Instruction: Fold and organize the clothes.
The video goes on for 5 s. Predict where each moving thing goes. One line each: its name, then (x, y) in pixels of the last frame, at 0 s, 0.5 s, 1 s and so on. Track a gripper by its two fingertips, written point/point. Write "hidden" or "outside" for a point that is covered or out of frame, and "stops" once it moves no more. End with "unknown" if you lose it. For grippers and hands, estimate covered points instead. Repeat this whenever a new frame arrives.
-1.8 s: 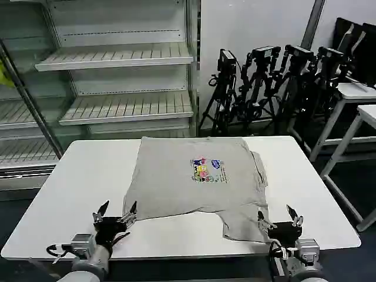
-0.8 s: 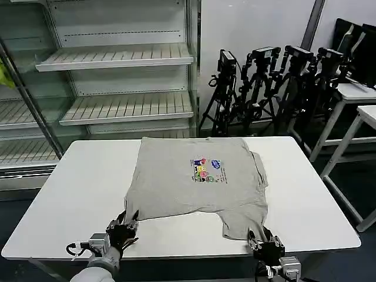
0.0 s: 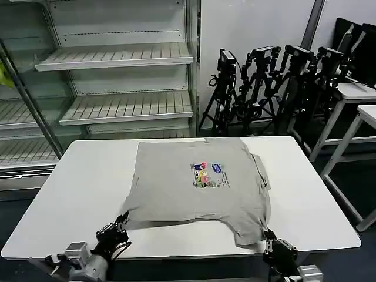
gray printed polo shirt: (201, 185) (200, 189) (199, 182) (199, 176) (197, 175) (197, 175) (197, 176) (198, 176) (199, 181) (200, 189) (199, 196)
robot's left gripper: (127, 212)/(127, 212) (120, 211)/(120, 211) (125, 202)/(126, 202) (130, 185)/(130, 185) (123, 179)/(142, 176) (119, 185)/(138, 182) (129, 195)/(129, 195) (131, 198)/(131, 198) (131, 202)/(132, 202) (125, 218)/(126, 218) (110, 229)/(132, 225)
robot's right gripper: (264, 224)/(264, 224) (270, 210)/(270, 210) (270, 185)/(270, 185) (262, 167)/(262, 167) (239, 170)/(259, 167) (244, 176)/(264, 172) (253, 186)/(265, 185) (259, 191)/(259, 191) (262, 193)/(262, 193) (266, 208)/(266, 208) (261, 214)/(286, 210)

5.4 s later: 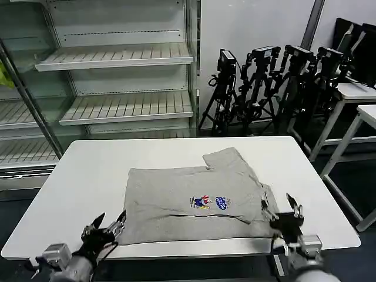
robot's left gripper: (105, 214)/(127, 210) (119, 180)/(139, 178) (127, 165)/(146, 166) (135, 170)/(136, 170) (137, 173)/(137, 173) (139, 174)/(139, 174) (137, 172)/(137, 172) (139, 171)/(139, 171) (143, 170)/(143, 170) (143, 172)/(143, 172) (136, 163)/(137, 163)
robot's right gripper: (260, 193)/(285, 190) (248, 157)/(268, 155) (240, 141)/(258, 139) (244, 146)/(244, 146) (241, 151)/(241, 151) (239, 150)/(239, 150) (237, 140)/(248, 141) (230, 146)/(246, 145) (235, 153)/(235, 153) (232, 157)/(232, 157) (237, 143)/(237, 143)

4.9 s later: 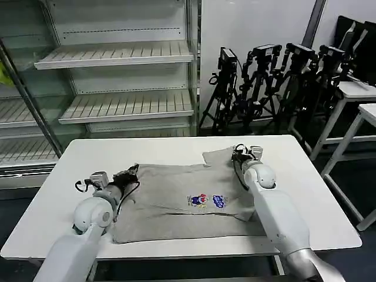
gray printed polo shirt: (197, 199) (197, 199) (197, 208) (198, 213) (198, 213) (198, 213) (198, 213) (195, 212) (175, 210) (151, 208) (166, 208)
robot's left gripper: (138, 165)/(138, 165) (131, 165)/(132, 165) (132, 181)/(132, 181) (124, 189)/(143, 191) (117, 193)/(138, 192) (118, 202)/(137, 197) (133, 205)/(133, 205) (134, 206)/(134, 206) (106, 197)/(107, 197) (92, 181)/(92, 181) (156, 177)/(156, 176)
robot's right gripper: (235, 146)/(235, 146) (246, 140)/(246, 140) (256, 160)/(256, 160) (248, 182)/(268, 180) (258, 188)/(280, 186) (261, 198)/(285, 196) (264, 199)/(288, 197) (264, 197)/(289, 195) (267, 196)/(293, 194) (269, 196)/(294, 195) (270, 197)/(296, 196)

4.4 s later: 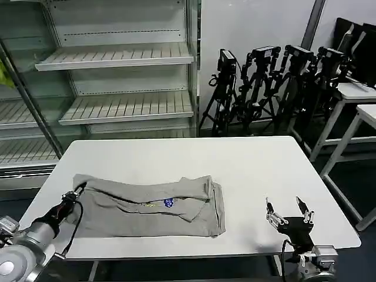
gray printed polo shirt: (147, 208) (163, 208) (178, 208) (184, 208) (184, 208) (184, 209) (184, 209) (184, 209) (178, 209) (155, 207) (88, 200)
robot's left gripper: (84, 185)/(85, 185) (143, 176)/(143, 176) (184, 187)/(191, 175) (186, 184)/(195, 172) (145, 197)/(157, 188) (142, 210)/(156, 203) (151, 207)/(164, 201) (159, 200)/(159, 200) (158, 197)/(158, 197) (138, 196)/(138, 196) (62, 178)/(62, 178)
robot's right gripper: (268, 195)/(294, 194) (271, 197)/(296, 196) (270, 197)/(295, 195) (268, 196)/(293, 195) (264, 198)/(288, 197) (264, 200)/(289, 199) (267, 201)/(293, 200) (268, 201)/(294, 200) (269, 200)/(295, 200) (266, 198)/(292, 197) (261, 193)/(286, 192)

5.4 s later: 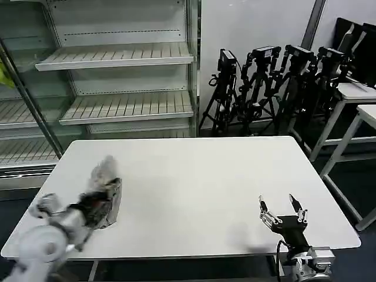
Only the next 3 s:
gray printed polo shirt: (103, 195) (162, 190) (187, 190) (197, 190) stops
robot's left gripper: (102, 177)/(103, 177) (188, 177)/(189, 177) (218, 174)/(236, 175) (203, 158)/(222, 160) (143, 176)/(164, 178) (120, 186)/(144, 188) (112, 190)/(137, 191)
robot's right gripper: (261, 193)/(286, 192) (263, 197)/(288, 195) (262, 193)/(287, 192) (261, 186)/(286, 185) (256, 187)/(281, 185) stops

